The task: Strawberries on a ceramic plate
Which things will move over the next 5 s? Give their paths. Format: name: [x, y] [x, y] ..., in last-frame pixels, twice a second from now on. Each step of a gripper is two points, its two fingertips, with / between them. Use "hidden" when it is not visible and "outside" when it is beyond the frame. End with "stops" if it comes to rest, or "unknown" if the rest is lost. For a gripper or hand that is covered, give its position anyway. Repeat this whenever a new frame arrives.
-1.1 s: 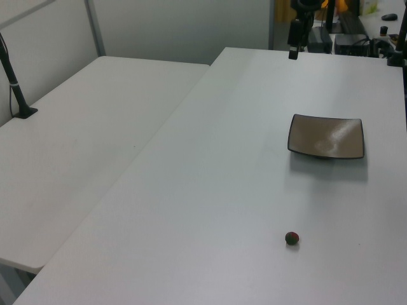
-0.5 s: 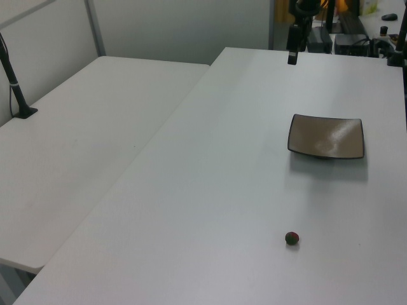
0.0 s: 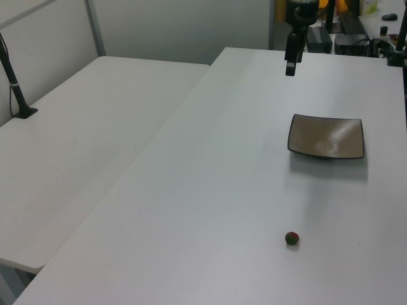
small red and green strawberry: [292, 238] [292, 238] [292, 238] [292, 238] [292, 238] [292, 238] [292, 239] [290, 232] [286, 214] [292, 153] [304, 113]
gripper: [297, 64]/[290, 76] [295, 82]/[292, 96] [299, 118]/[292, 135] [292, 174]/[281, 196] [294, 205]/[285, 229] [293, 219]/[285, 245] [296, 226]/[289, 252] [294, 237]/[291, 248] [288, 217]/[285, 227] [295, 152]/[292, 160] [306, 111]/[304, 118]

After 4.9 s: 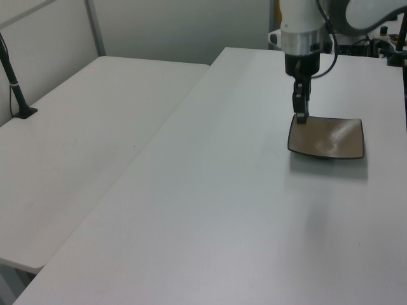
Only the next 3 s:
small red and green strawberry: [302, 116] [315, 104] [322, 119] [321, 137] [321, 142] stops
gripper: [304, 115]/[302, 123] [315, 100]/[314, 106] [325, 123]/[325, 129] [323, 143]/[323, 149] [323, 141]/[323, 147] [319, 120]/[318, 134] [320, 66]/[319, 78]

